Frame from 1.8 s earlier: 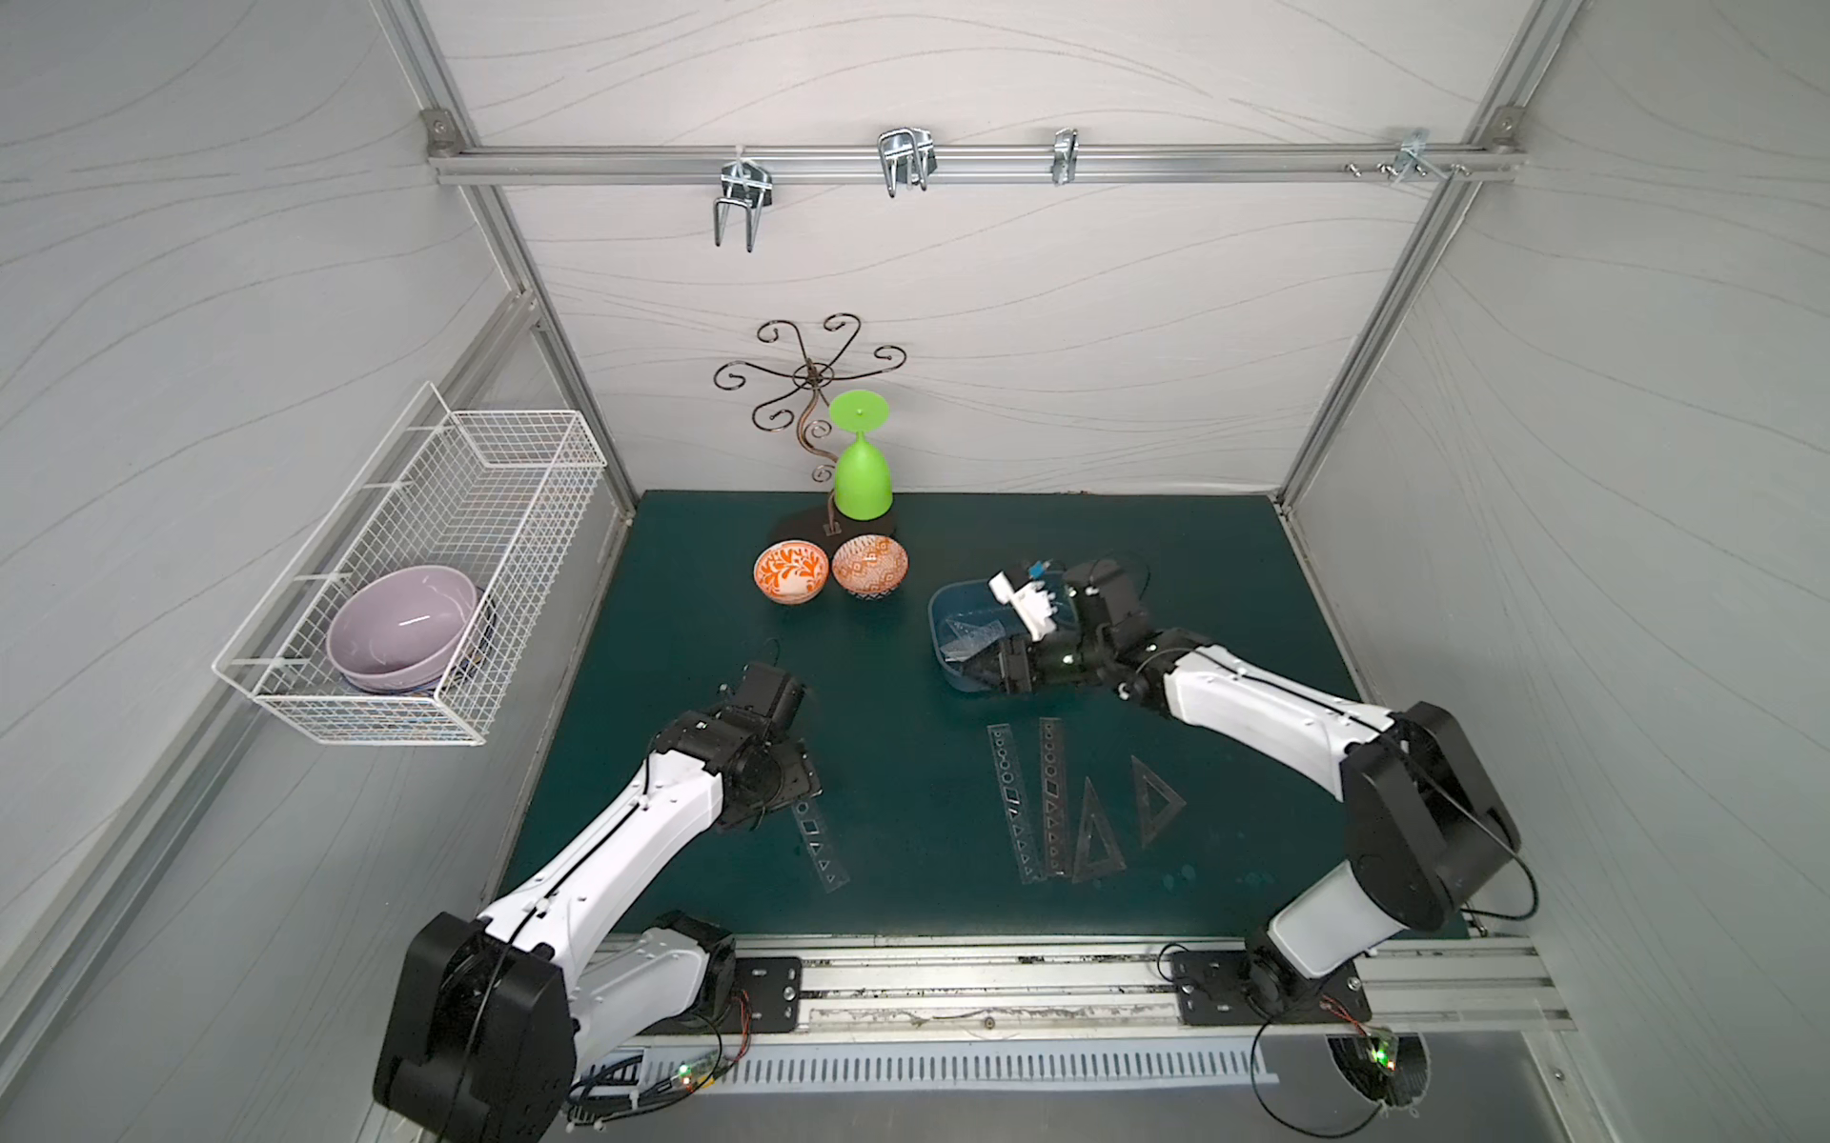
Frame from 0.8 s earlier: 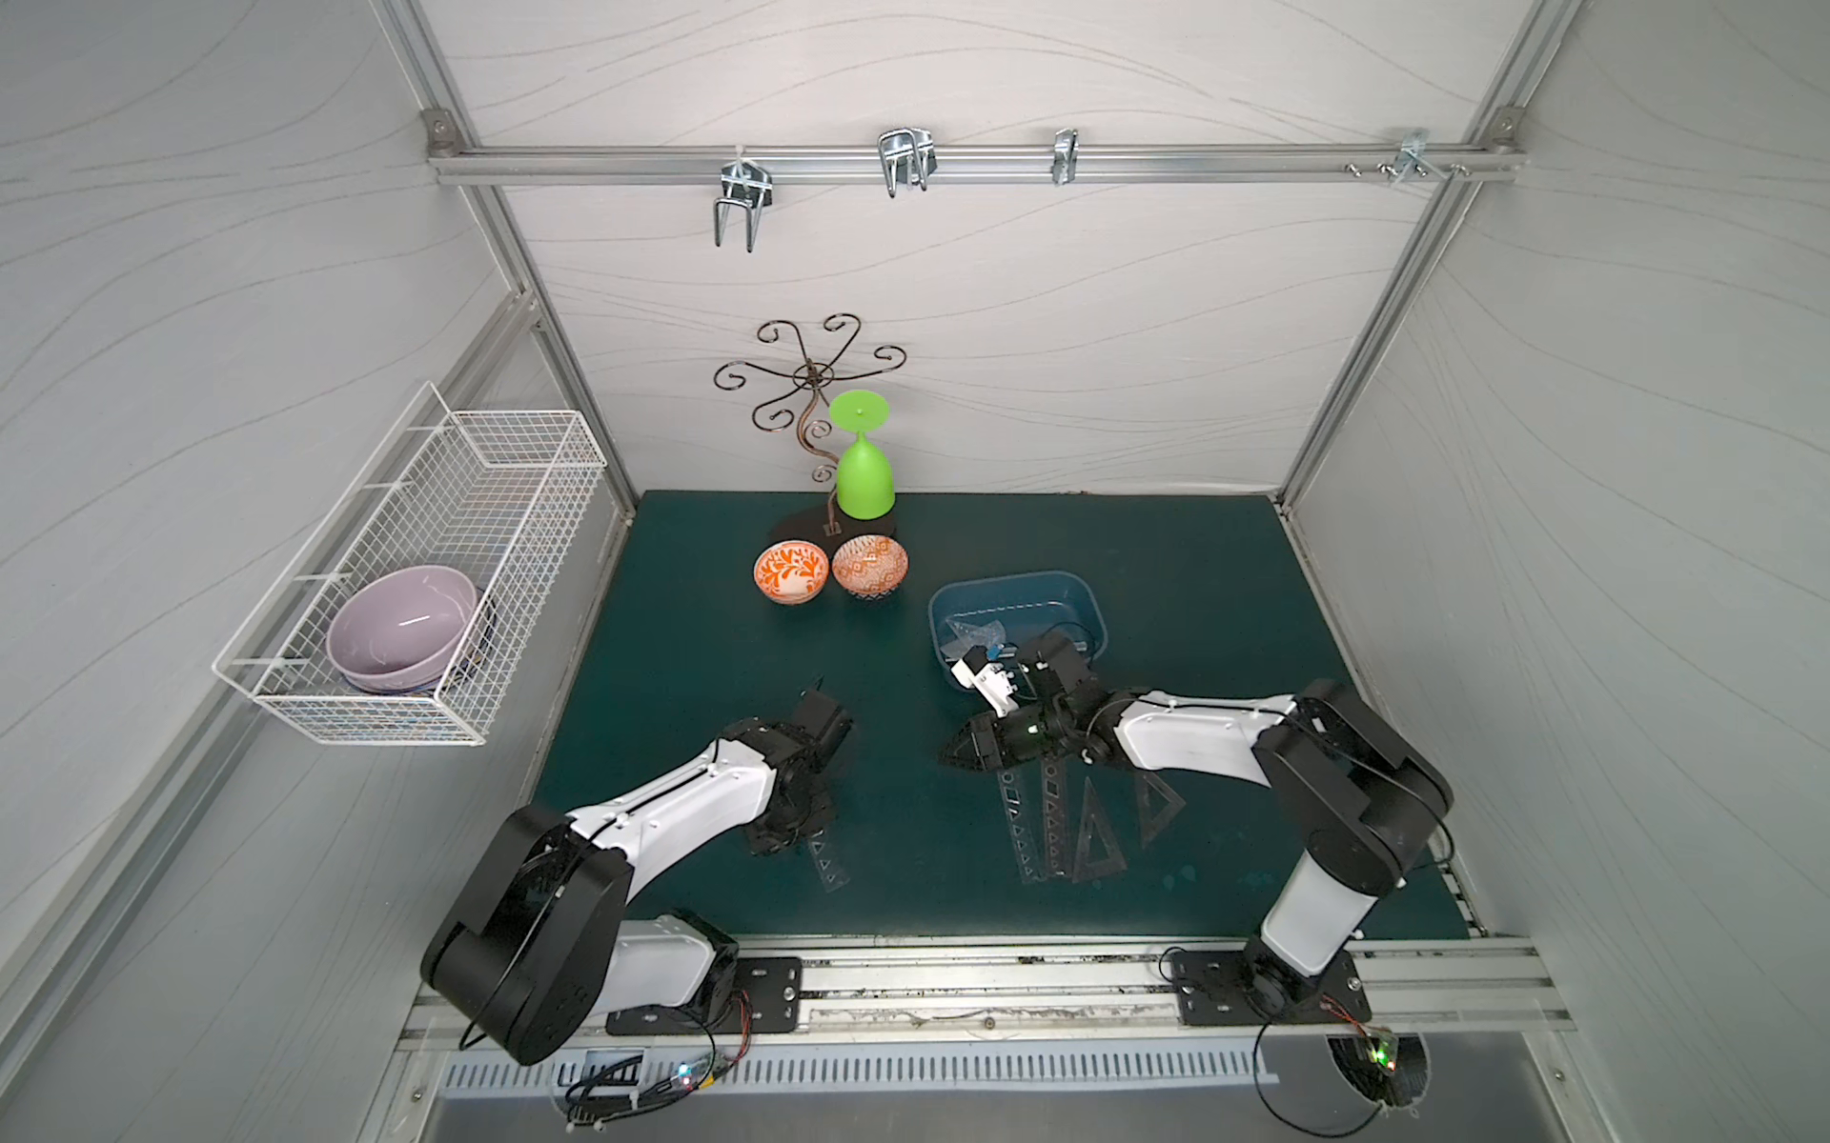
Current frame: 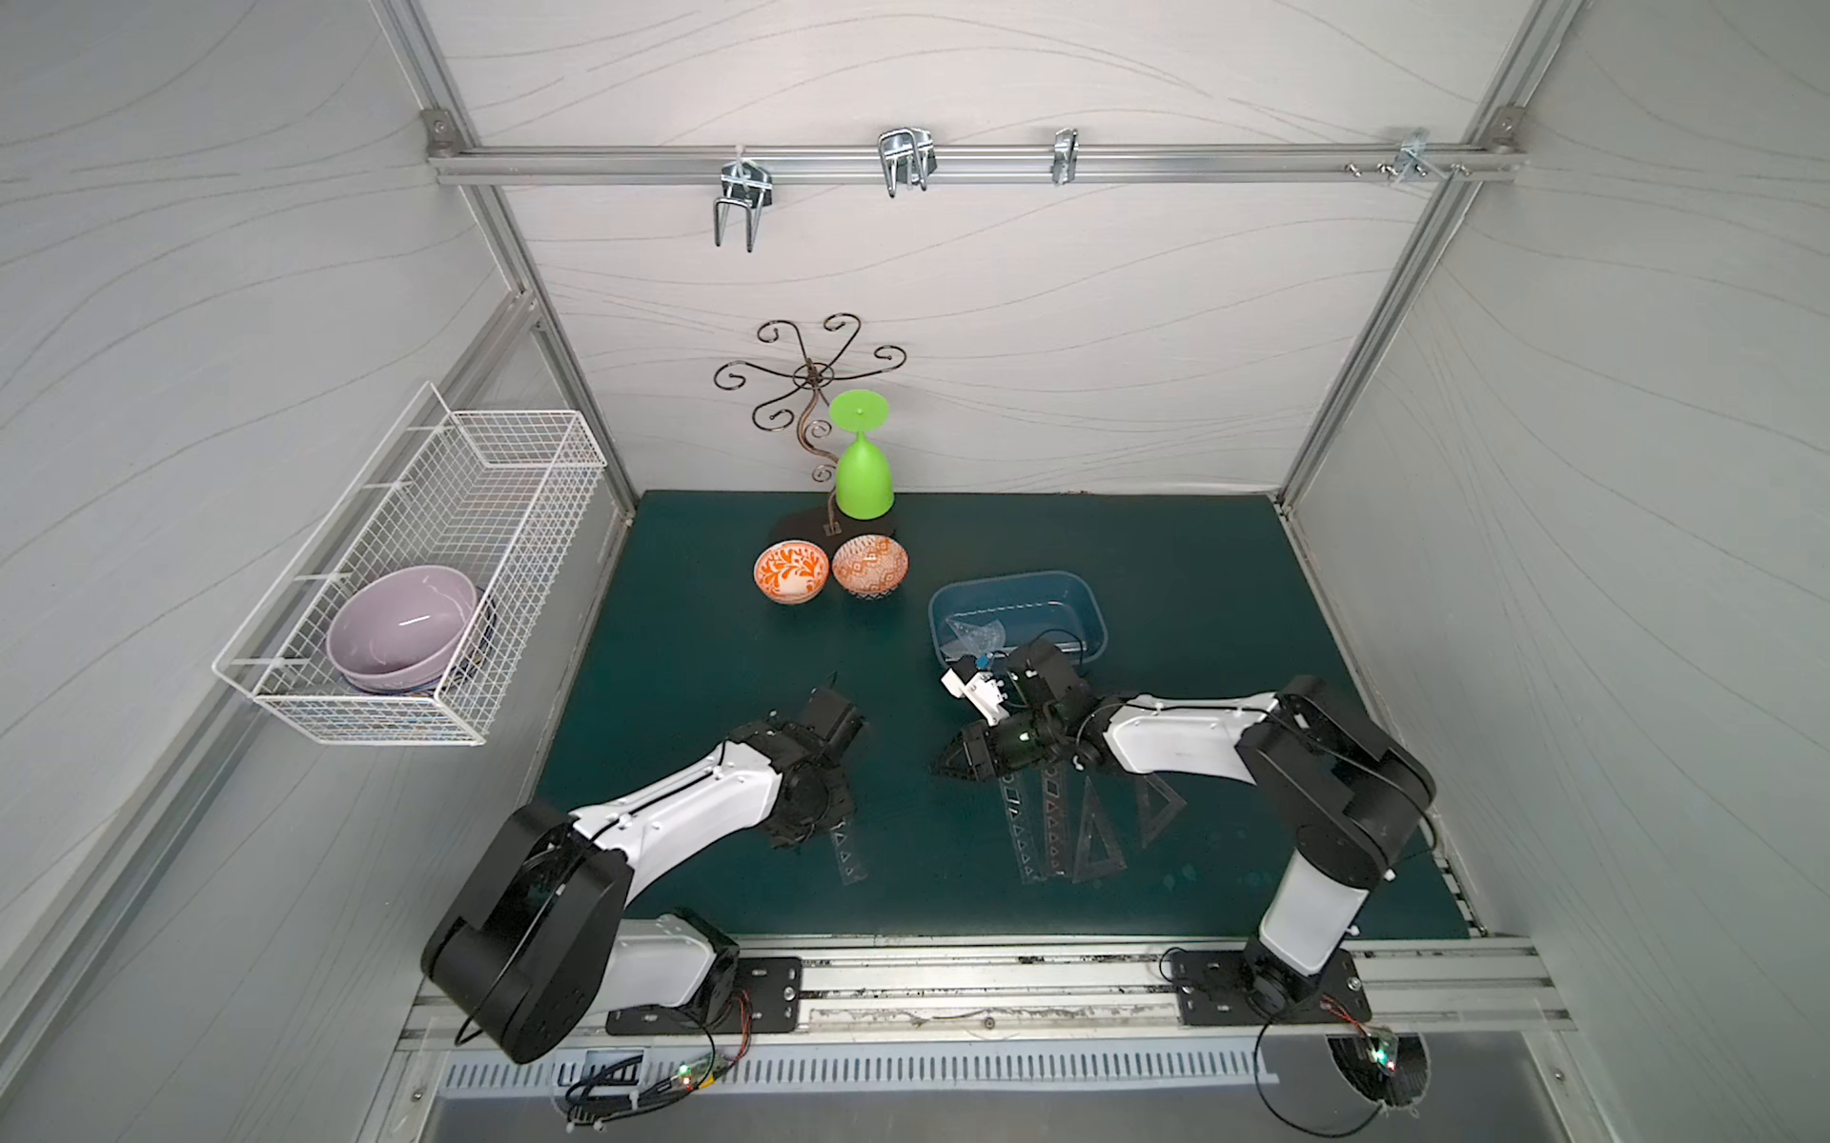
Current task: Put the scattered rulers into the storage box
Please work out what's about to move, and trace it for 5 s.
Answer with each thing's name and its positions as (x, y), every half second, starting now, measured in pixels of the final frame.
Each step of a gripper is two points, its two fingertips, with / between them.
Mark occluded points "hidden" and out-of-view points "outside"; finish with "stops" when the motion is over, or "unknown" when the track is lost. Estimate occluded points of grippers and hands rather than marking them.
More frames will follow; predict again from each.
short clear ruler: (841, 820) (858, 814) (858, 814) (858, 814) (862, 813) (868, 811) (874, 809) (906, 746) (926, 754) (926, 754) (932, 739)
left gripper: (832, 829)/(821, 823) (852, 809)/(846, 797) (843, 812)/(838, 797) (855, 814)/(850, 802) (862, 808)/(856, 798) (866, 801)/(861, 791) (871, 793)/(865, 784) (909, 732)/(906, 723) (929, 737)/(926, 729) stops
right gripper: (938, 763)/(941, 772) (912, 766)/(915, 774) (864, 766)/(866, 774) (859, 768)/(864, 777) (878, 760)/(883, 769) (902, 750)/(906, 758) (927, 739)/(930, 748) (952, 674)/(952, 697) (935, 680)/(938, 700) (927, 678)/(934, 698) (934, 667)/(939, 680)

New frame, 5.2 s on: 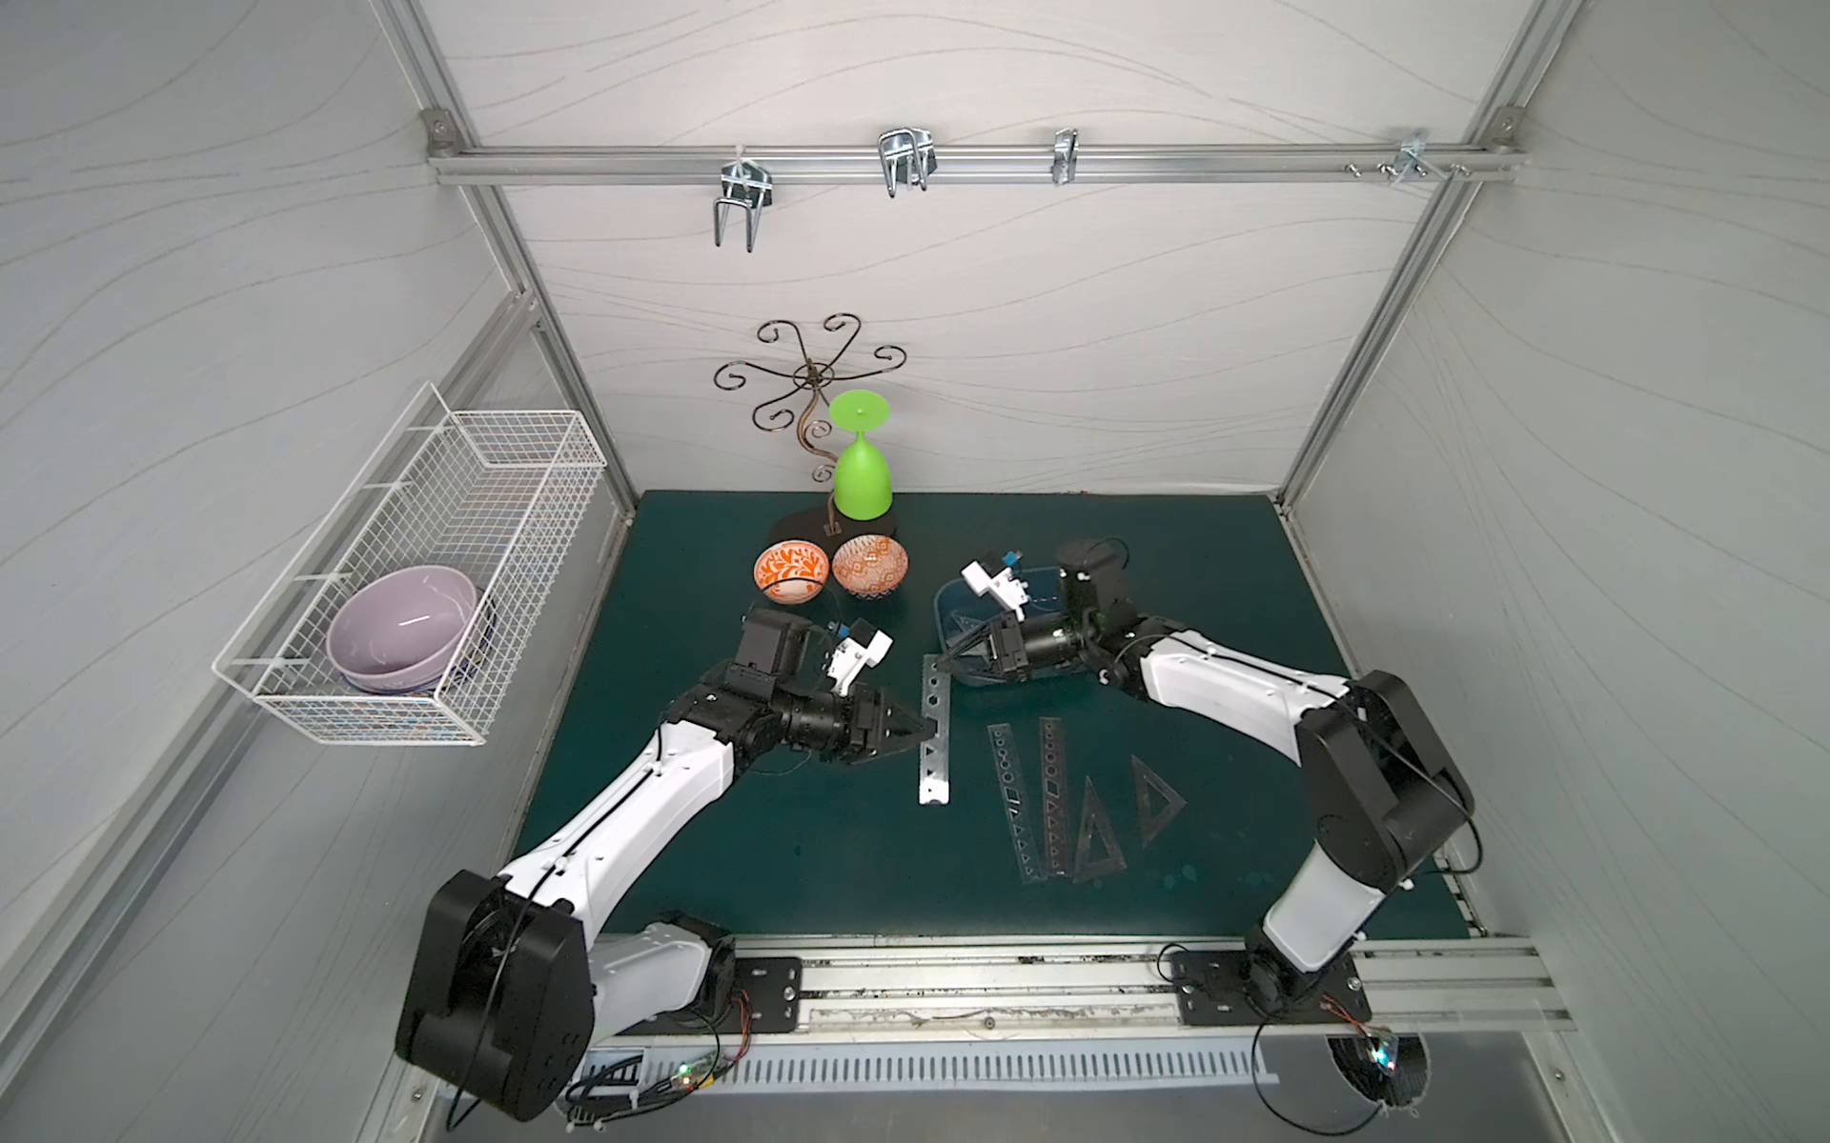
short clear ruler: (935, 729) (1047, 597) (1015, 614) (995, 614) stops
left gripper: (935, 732)/(935, 723) (895, 689)/(895, 666) (886, 684)/(886, 664) (884, 688)/(884, 668) (888, 693)/(888, 672) (901, 715)/(901, 693) (915, 764)/(912, 744) stops
right gripper: (941, 660)/(944, 669) (1081, 554)/(1084, 563) (1044, 572)/(1047, 581) (1017, 581)/(1019, 592) (1026, 571)/(1032, 594) (1040, 604)/(1048, 626) (1012, 792)/(1018, 803) (1010, 804)/(1016, 815) (1000, 805)/(1006, 816) (985, 798)/(991, 809) (980, 787)/(986, 799)

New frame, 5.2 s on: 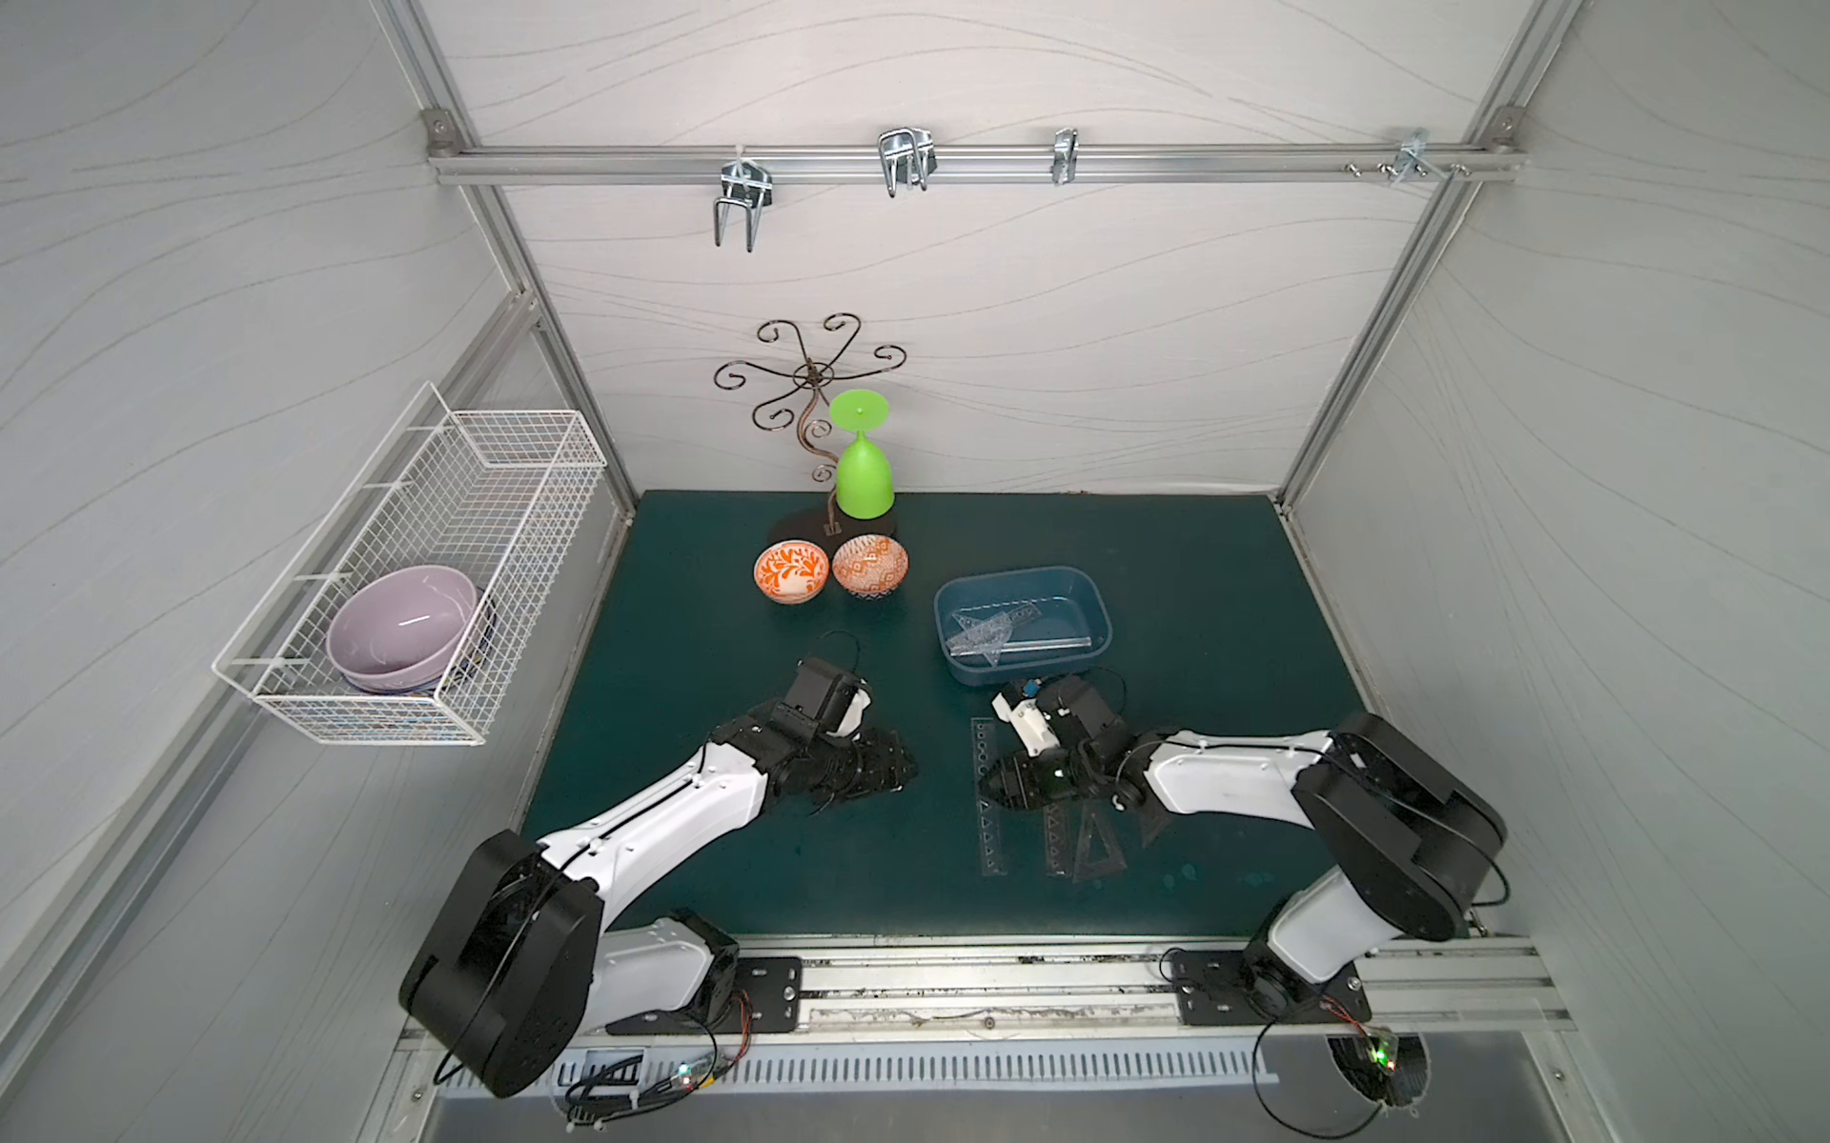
long clear stencil ruler: (987, 797) (964, 799) (957, 800) (955, 800) (955, 800) (955, 800) (955, 800) (949, 802) stops
left gripper: (915, 774)/(912, 754) (912, 778)/(909, 758) (909, 784)/(906, 764) (915, 786)/(911, 767) (924, 786)/(919, 768) (939, 774)/(933, 759) (955, 760)/(949, 746) (944, 764)/(939, 748) (926, 774)/(921, 757) (914, 796)/(908, 778) (934, 797)/(928, 780)
right gripper: (978, 783)/(984, 794) (963, 803)/(968, 813) (960, 818)/(966, 826) (960, 794)/(965, 804) (963, 752)/(966, 763) (964, 744)/(966, 756) (964, 746)/(966, 757) (961, 753)/(965, 765) (966, 766)/(972, 777) (956, 748)/(961, 760) (955, 746)/(961, 757)

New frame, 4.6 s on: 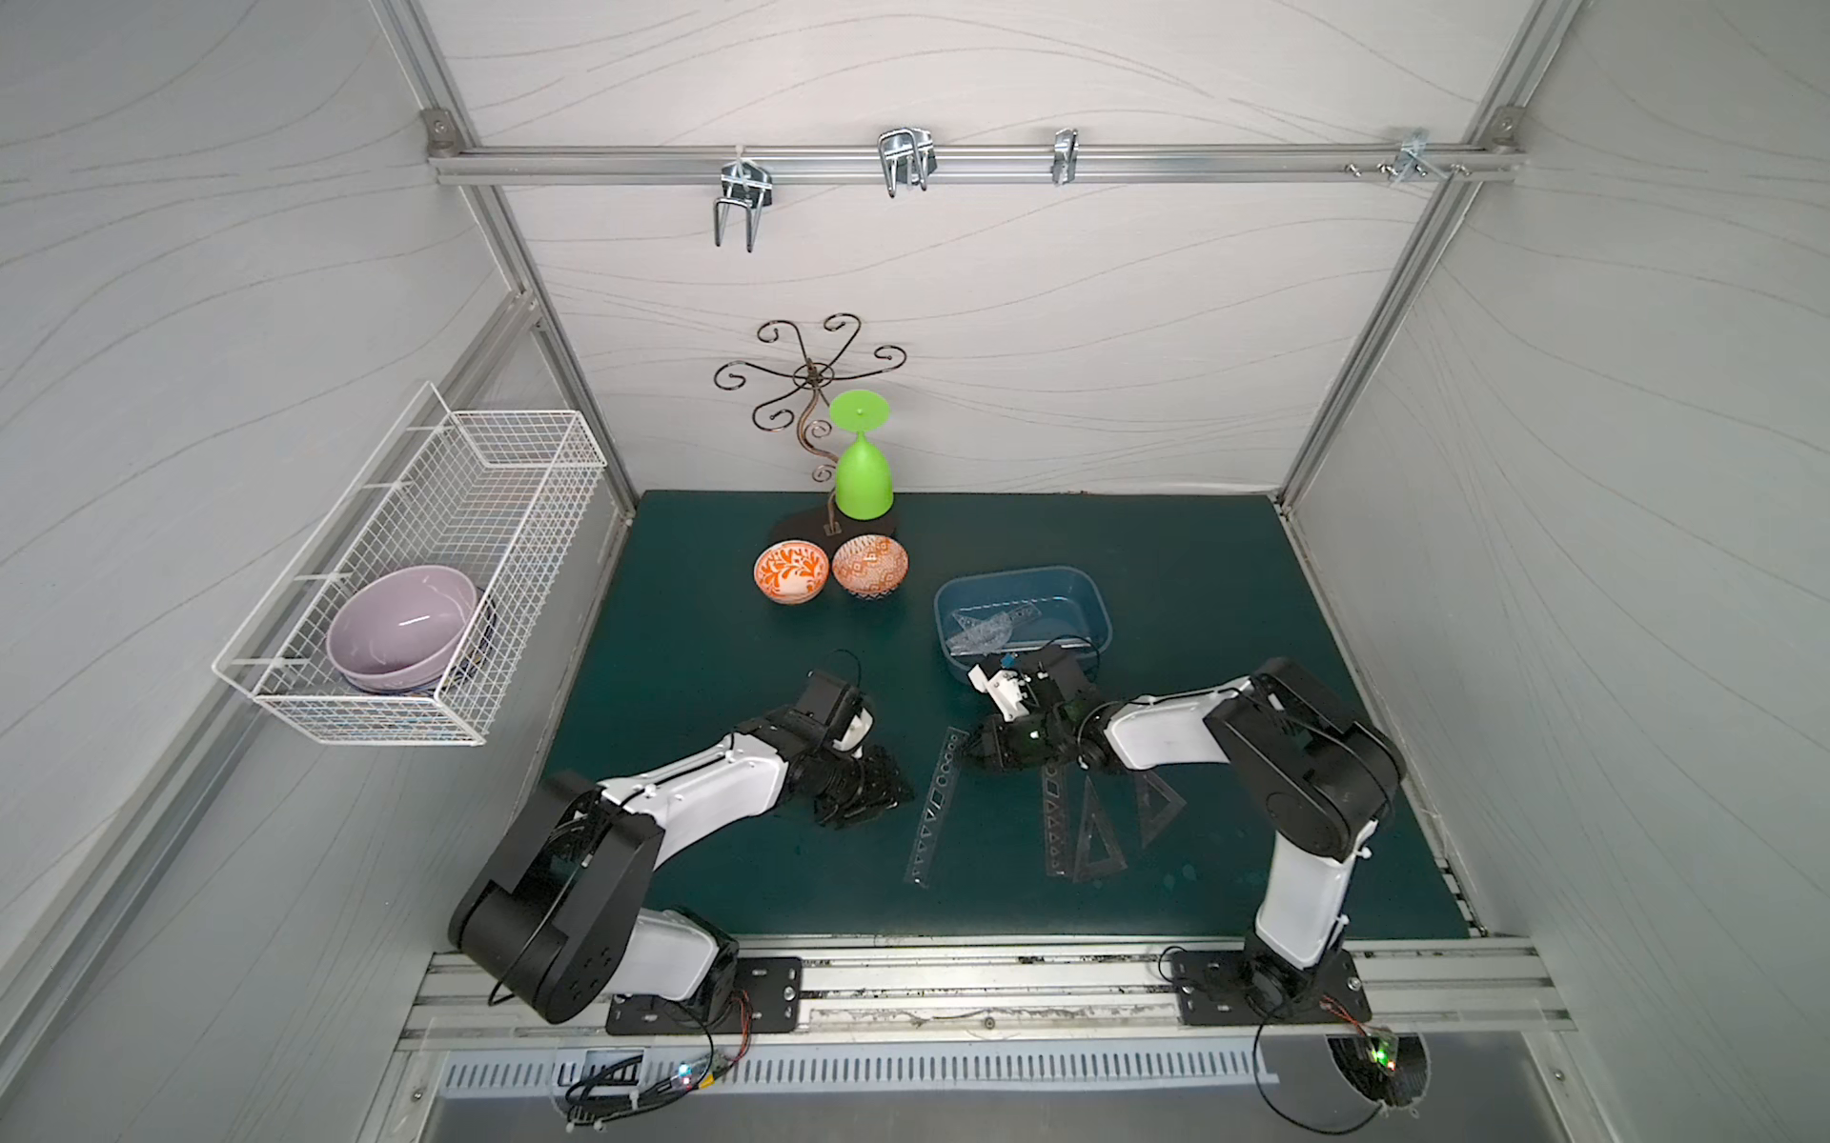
left gripper: (912, 800)/(906, 783) (939, 797)/(933, 779) (956, 794)/(951, 777) (958, 794)/(952, 777) (957, 791)/(951, 774) (953, 783)/(948, 766) (956, 775)/(950, 758) (956, 768)/(952, 754) (945, 780)/(942, 768) (955, 772)/(952, 762) (973, 749)/(970, 741)
right gripper: (955, 746)/(961, 757) (955, 746)/(961, 757) (957, 748)/(963, 760) (961, 752)/(966, 763) (961, 752)/(966, 764) (961, 754)/(966, 765) (961, 754)/(966, 766) (961, 754)/(966, 766) (986, 744)/(992, 757) (1012, 722)/(1018, 738) (1009, 709)/(1013, 729)

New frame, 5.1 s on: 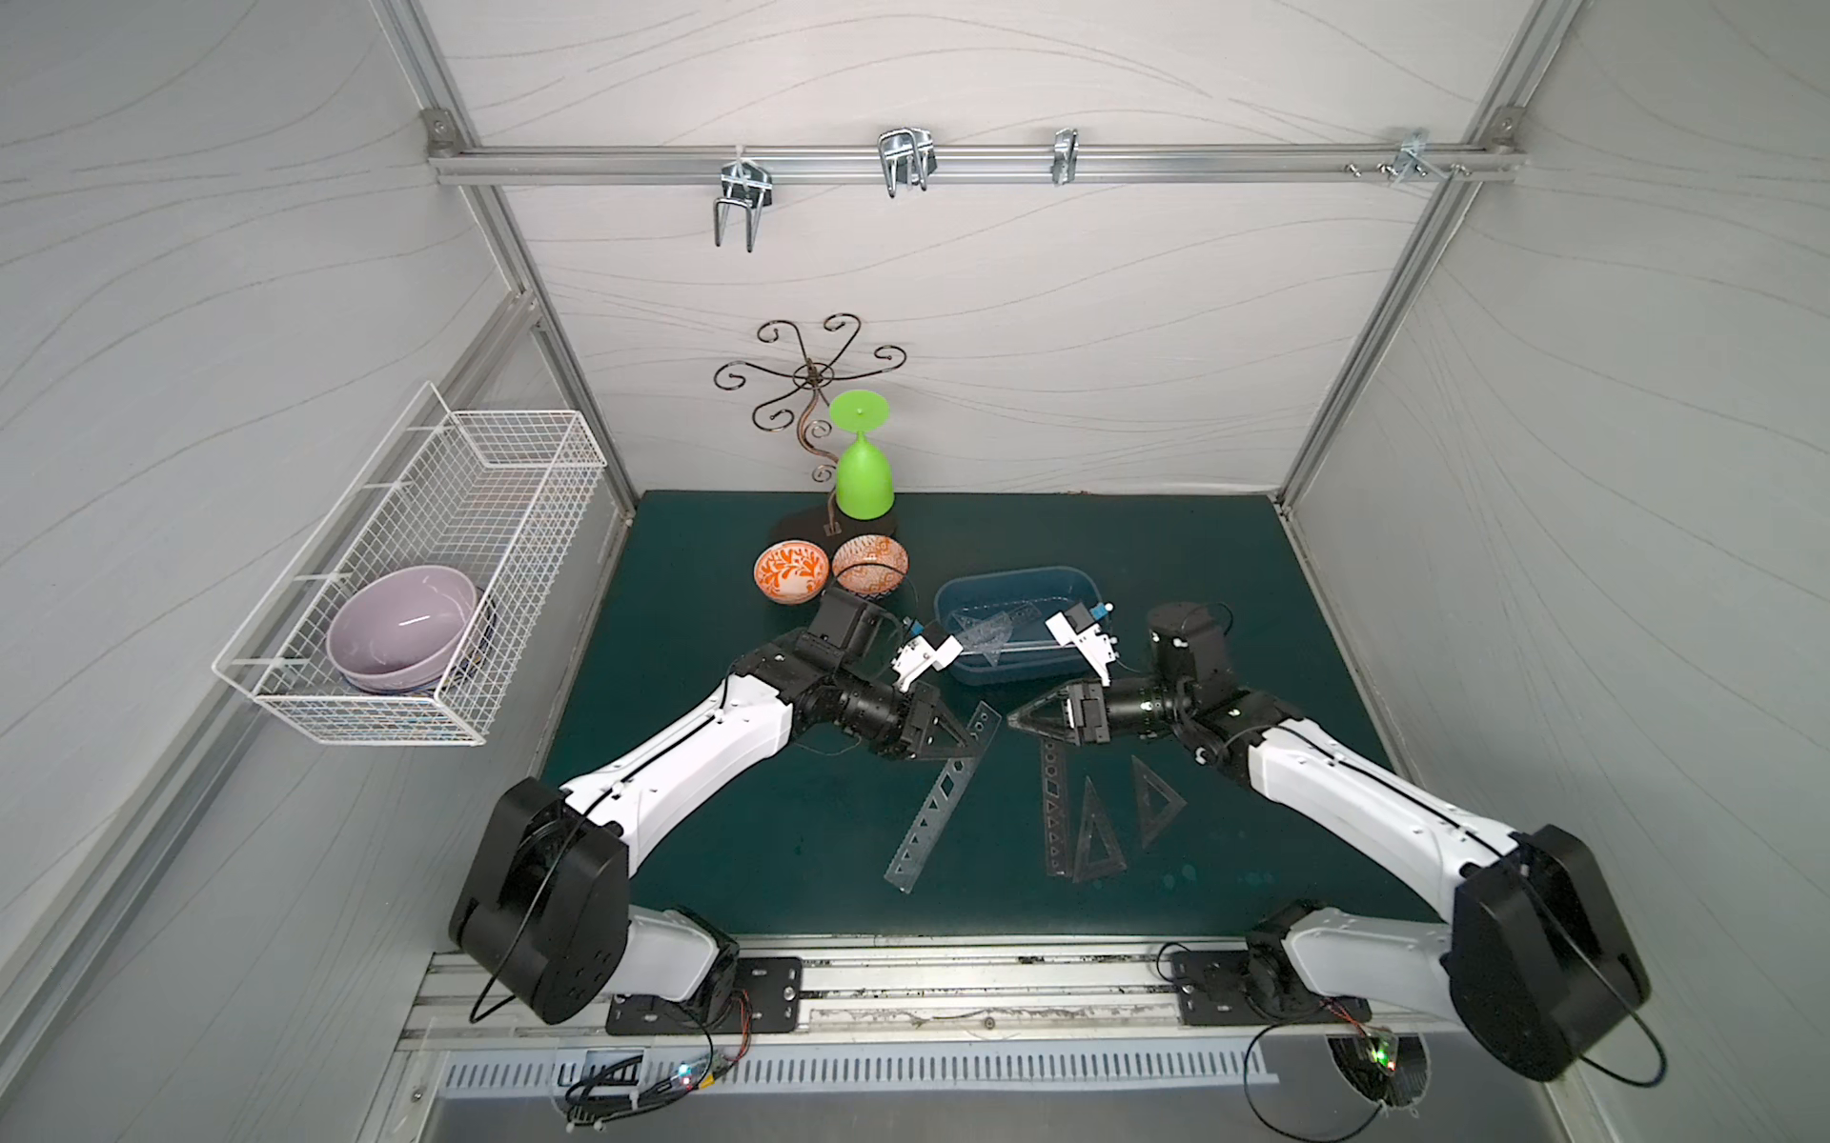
long clear stencil ruler: (944, 797) (944, 794) (946, 792) (954, 758) (1018, 652) (1018, 606) (1008, 613) stops
left gripper: (975, 746)/(972, 737) (978, 746)/(975, 737) (981, 740)/(978, 732) (955, 723)/(954, 698) (892, 697)/(892, 666) (878, 692)/(878, 649) (878, 694)/(878, 649) (878, 699)/(878, 653) (896, 737)/(896, 691) (892, 764)/(892, 716) (891, 769)/(891, 720)
right gripper: (1006, 709)/(1009, 729) (984, 703)/(992, 720) (975, 706)/(981, 717) (1001, 680)/(1005, 689) (1069, 600)/(1072, 609) (1078, 549)/(1081, 557) (1043, 569)/(1045, 577) (1052, 539)/(1064, 557) (1053, 664)/(1060, 684) (1050, 773)/(1058, 784) (1046, 790)/(1054, 798)

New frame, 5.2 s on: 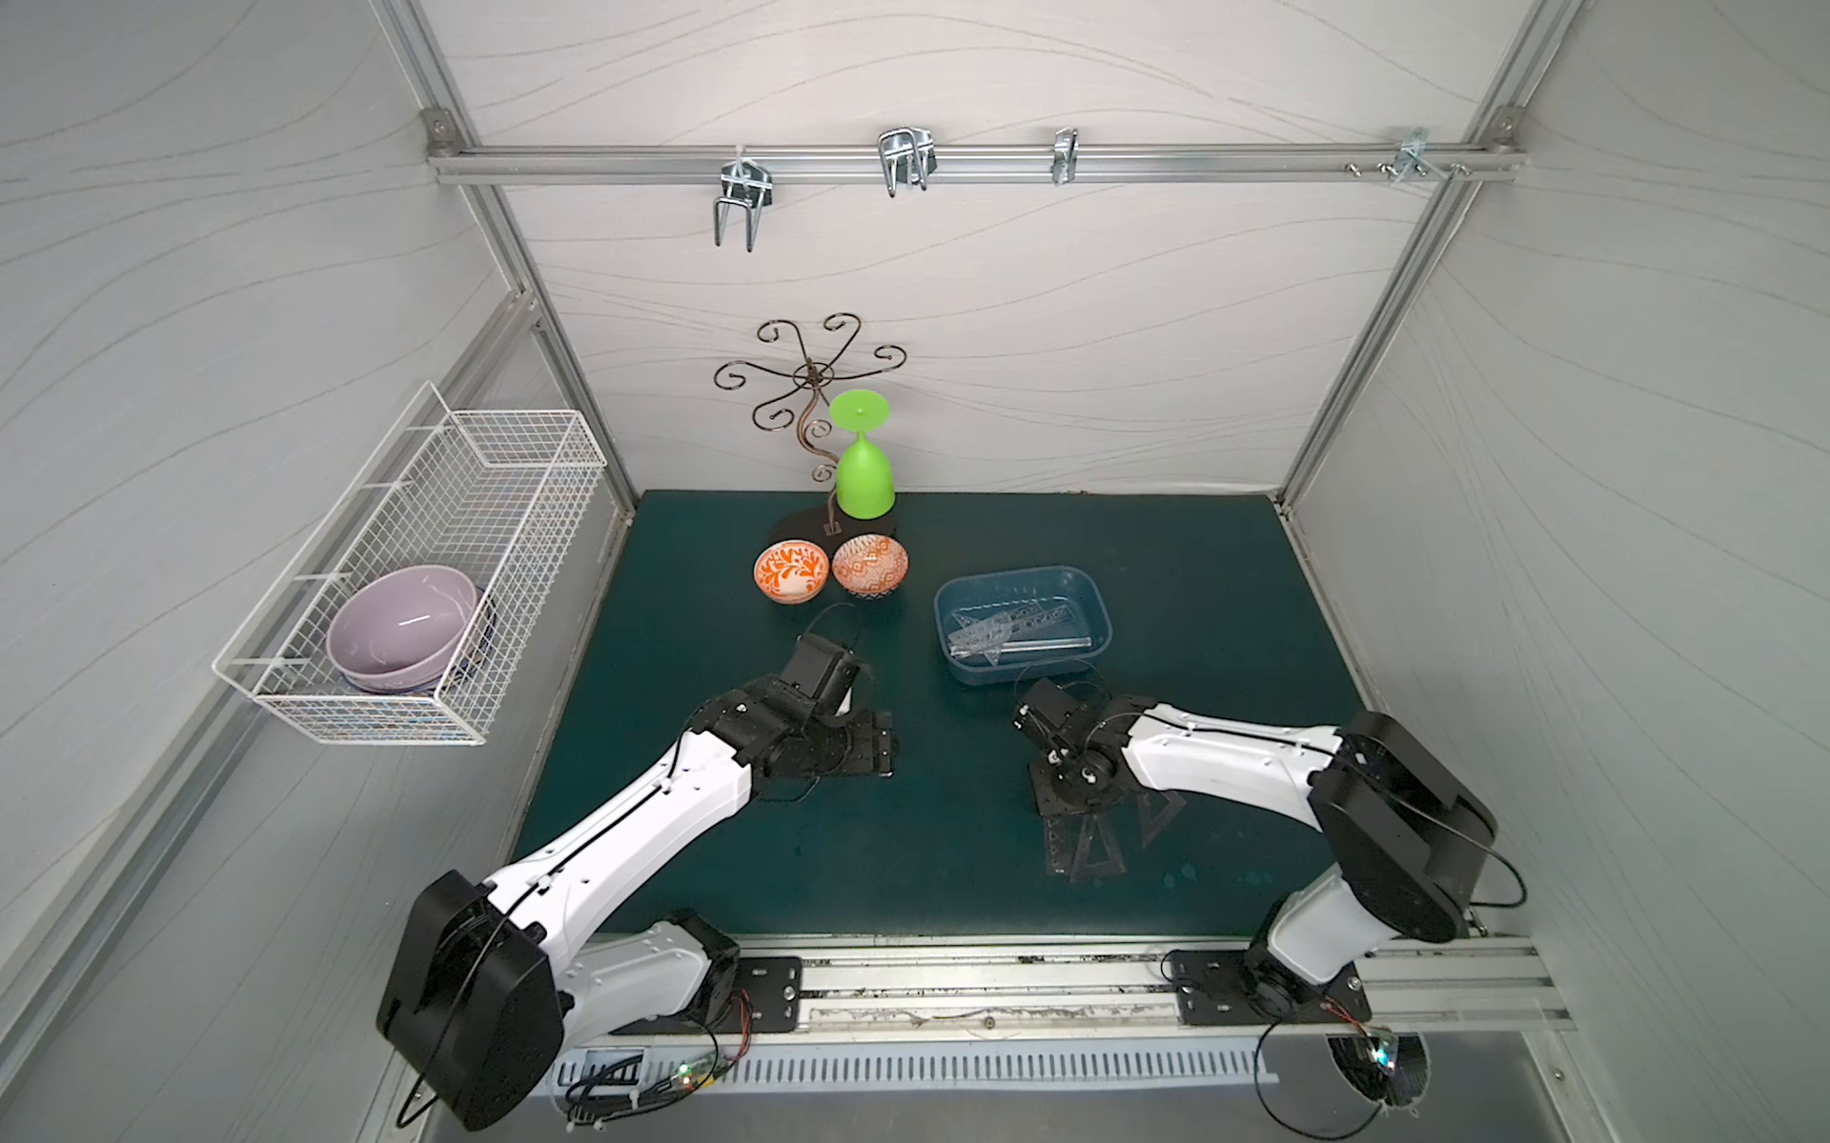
dark straight ruler: (1049, 794) (1024, 793) (977, 798) stops
left gripper: (892, 769)/(892, 720) (892, 769)/(892, 720) (889, 769)/(889, 722) (894, 773)/(891, 734) (919, 782)/(914, 759) (933, 789)/(927, 772) (948, 792)/(943, 776) stops
right gripper: (1044, 789)/(1052, 797) (1019, 790)/(1028, 799) (973, 800)/(982, 809) (958, 805)/(965, 814) (970, 773)/(974, 784) (974, 758)/(977, 769) (971, 754)/(974, 766) (971, 756)/(974, 768) stops

